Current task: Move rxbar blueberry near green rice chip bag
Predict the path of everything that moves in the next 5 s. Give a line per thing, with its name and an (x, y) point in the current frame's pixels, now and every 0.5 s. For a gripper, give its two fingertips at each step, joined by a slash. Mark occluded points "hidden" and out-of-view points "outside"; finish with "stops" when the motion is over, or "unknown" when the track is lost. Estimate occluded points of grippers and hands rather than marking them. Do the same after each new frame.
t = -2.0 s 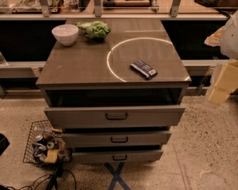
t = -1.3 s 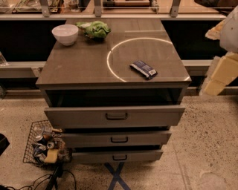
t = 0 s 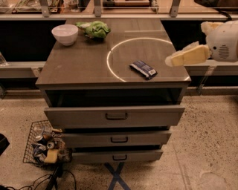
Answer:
robot gripper with yellow fingers: (167, 62)/(203, 26) (163, 55)/(201, 20) (155, 58)/(191, 25) (146, 63)/(180, 32) (140, 67)/(172, 40) (135, 71)/(164, 47) (132, 74)/(160, 52) (130, 78)/(157, 57) (129, 80)/(156, 59) (129, 80)/(154, 60) (128, 80)/(151, 60)

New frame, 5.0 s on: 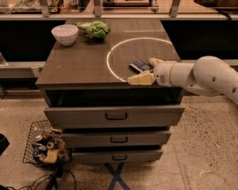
blue rxbar blueberry snack bar: (143, 69) (139, 70) (138, 71) (138, 71) (138, 71) (138, 71) (142, 69) (149, 53) (154, 42) (156, 35) (151, 34)
robot gripper with yellow fingers: (128, 80)/(151, 60) (131, 74)/(142, 64) (132, 72)/(139, 65) (132, 72)/(139, 65) (132, 72)/(139, 65) (132, 72)/(139, 65) (136, 70)/(143, 62) (143, 55)/(150, 46) (149, 44)/(156, 35) (151, 37)/(158, 28) (146, 35)/(153, 27)

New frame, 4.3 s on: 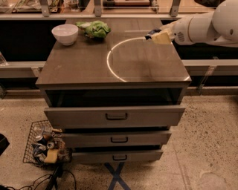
blue rxbar blueberry snack bar: (158, 36) (152, 34) (147, 33) (141, 34) (135, 33) (133, 26) (127, 24) (125, 29) (124, 30) (125, 32) (126, 34)
robot gripper with yellow fingers: (152, 37)/(160, 29) (148, 36)/(155, 28) (143, 34)/(150, 27) (137, 35)/(144, 29) (131, 33)/(137, 28) (128, 26)/(134, 22) (122, 24)/(128, 20) (121, 28)/(126, 25) (119, 30)/(125, 27) (119, 30)/(129, 26) (119, 31)/(132, 24)

